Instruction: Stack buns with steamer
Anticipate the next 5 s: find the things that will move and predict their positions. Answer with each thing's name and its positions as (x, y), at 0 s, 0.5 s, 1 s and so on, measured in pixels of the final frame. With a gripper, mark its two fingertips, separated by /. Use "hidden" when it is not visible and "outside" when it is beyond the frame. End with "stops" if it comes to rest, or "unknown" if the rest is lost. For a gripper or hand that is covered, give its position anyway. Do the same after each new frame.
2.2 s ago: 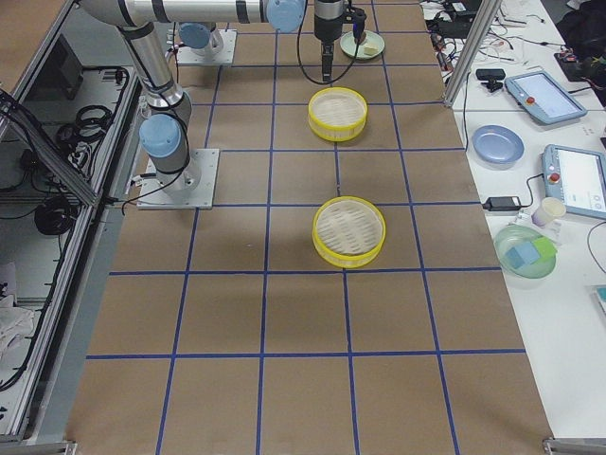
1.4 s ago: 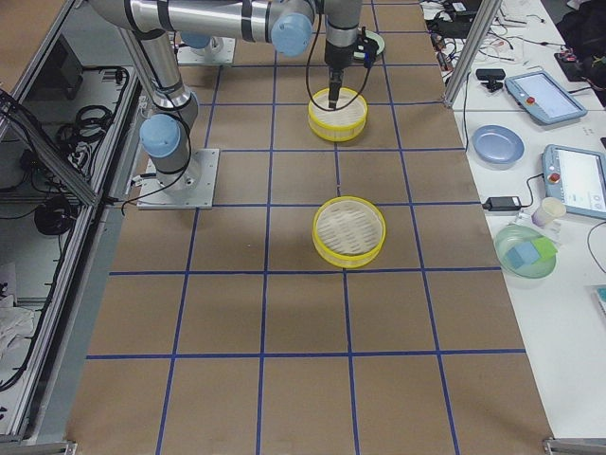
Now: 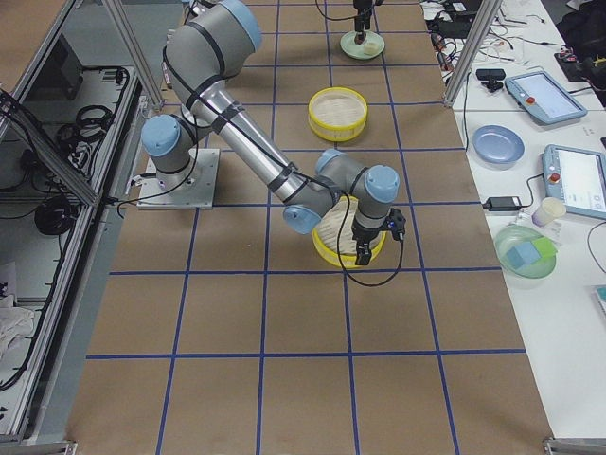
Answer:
yellow steamer basket: (348, 232) (347, 231) (347, 229) (349, 217) (351, 205) (353, 194) (354, 185) (353, 177) (350, 155) (346, 127) (343, 100)
white bun: (368, 49) (368, 49) (369, 49) (373, 41) (376, 36) (366, 60) (360, 74) hidden hidden hidden hidden
robot's left gripper: (367, 31)/(361, 41) (367, 46)/(361, 53) (365, 52)/(362, 57) (369, 44)/(368, 45) (370, 41)/(370, 42) (361, 65)/(361, 66) (345, 86)/(345, 87) (337, 92)/(337, 95) (342, 76)/(342, 85) (356, 43)/(353, 55) (360, 29)/(353, 40)
robot's right gripper: (356, 240)/(358, 263) (351, 249)/(354, 265) (352, 256)/(353, 258) (358, 248)/(358, 250) (353, 233)/(353, 235) (356, 218)/(356, 221) (355, 213)/(354, 215) (352, 202)/(351, 204) (351, 193)/(351, 195) (346, 156)/(346, 157) (337, 120)/(337, 121)

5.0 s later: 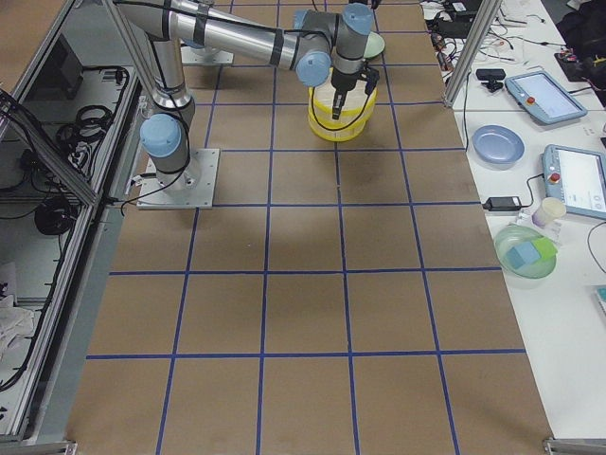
brown bun: hidden hidden hidden hidden hidden (367, 27) hidden hidden hidden hidden (351, 93)
robot's left gripper: (360, 29)/(353, 40) (362, 28)/(352, 39) (365, 32)/(355, 43) (363, 37)/(353, 45) (363, 36)/(359, 39) (368, 29)/(366, 32) (371, 29)/(371, 31) (371, 33)/(372, 35) (364, 52)/(365, 53) (352, 70)/(353, 71) (338, 80)/(344, 83)
robot's right gripper: (336, 118)/(336, 119) (329, 111)/(328, 112) (333, 117)/(332, 118) (332, 115)/(332, 117) (332, 116)/(332, 118) (331, 117)/(331, 119) (331, 117)/(331, 119) (337, 108)/(333, 118) (338, 79)/(331, 96) (329, 54)/(322, 73) (328, 48)/(320, 67)

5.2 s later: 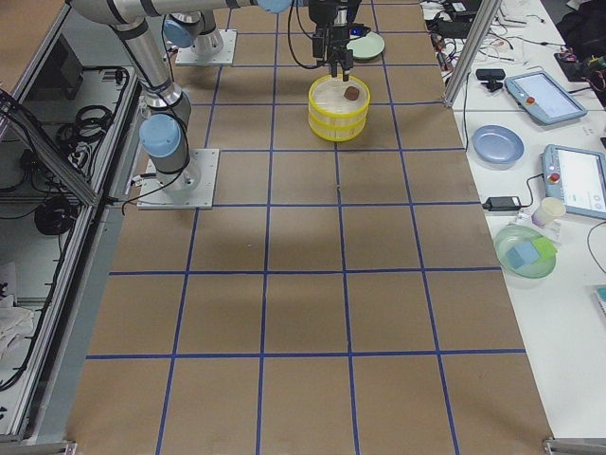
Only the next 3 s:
robot's left gripper: (335, 79)/(345, 82) (342, 61)/(353, 64) (350, 21)/(355, 28) outside/(346, 3) outside outside outside

